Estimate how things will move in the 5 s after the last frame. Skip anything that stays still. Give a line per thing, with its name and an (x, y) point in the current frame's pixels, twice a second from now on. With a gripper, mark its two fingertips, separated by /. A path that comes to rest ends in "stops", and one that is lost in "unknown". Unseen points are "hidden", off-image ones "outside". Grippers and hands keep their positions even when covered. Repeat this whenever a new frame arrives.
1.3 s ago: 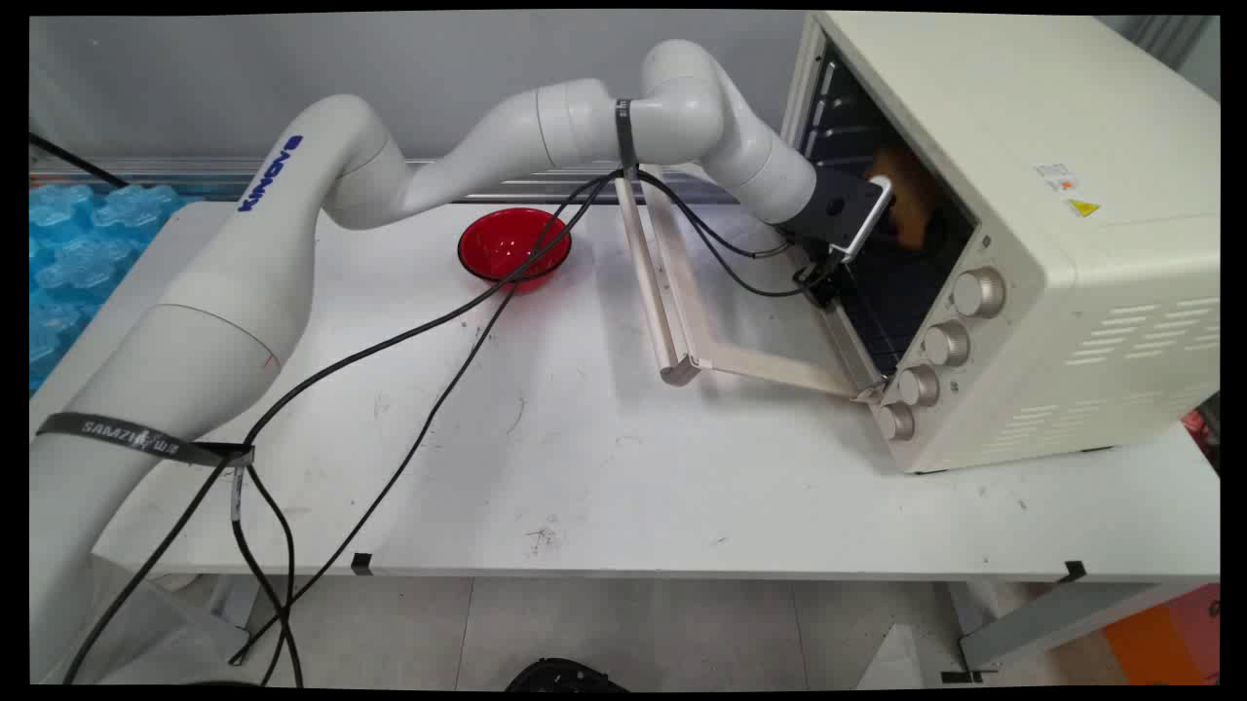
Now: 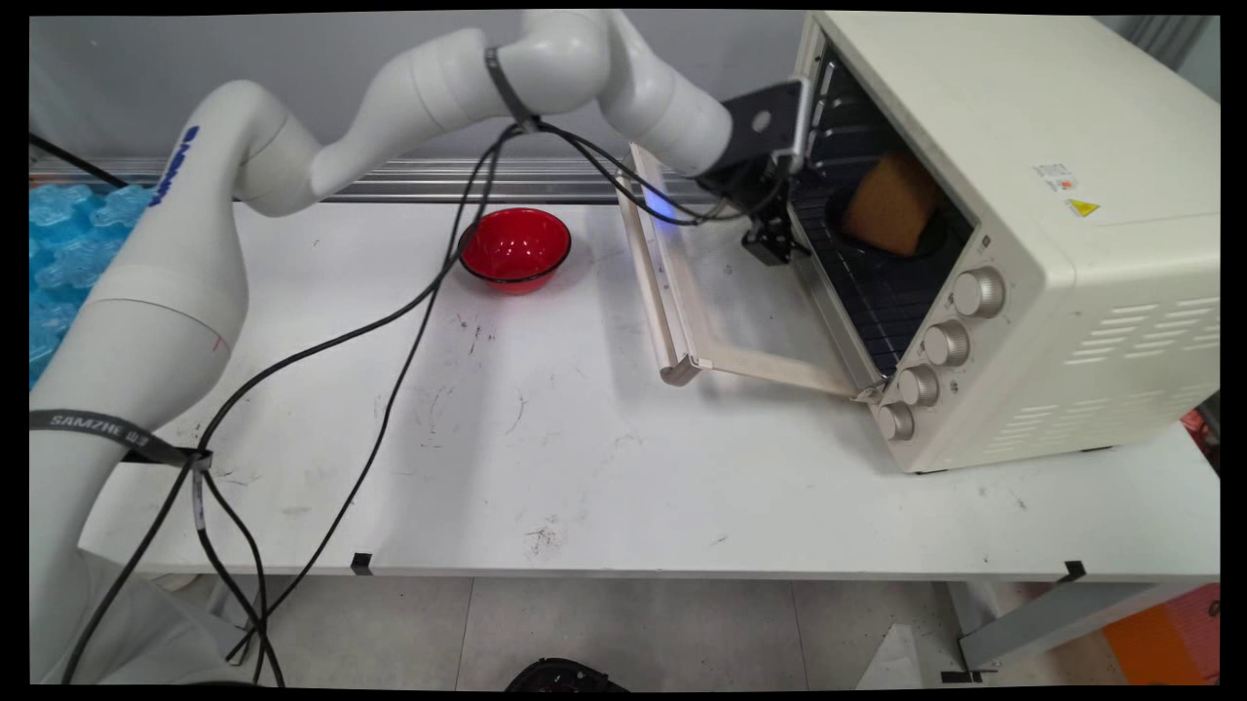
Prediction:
black robot gripper: (776, 263)/(805, 253) (738, 226)/(765, 214) (701, 193)/(725, 185) (657, 203)/(677, 215) (612, 214)/(629, 245) (571, 227)/(586, 273) (570, 269)/(604, 285) (571, 308)/(624, 296) (605, 314)/(654, 299) (632, 306)/(675, 295) (655, 279)/(696, 269)

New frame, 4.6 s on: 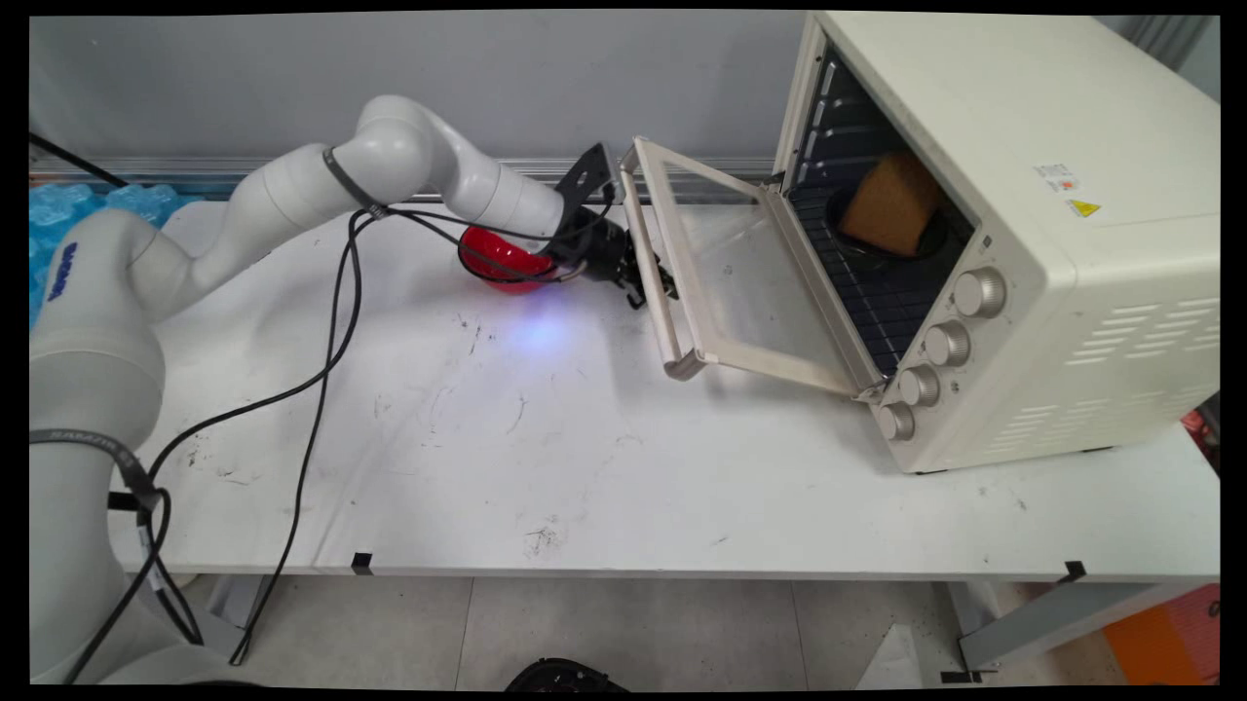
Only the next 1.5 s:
glass oven door with handle: (738, 269) (751, 254) (775, 233) (795, 220)
black robot gripper: (637, 304)/(678, 294) (659, 273)/(700, 263) (691, 233)/(735, 223) (713, 206)/(758, 195)

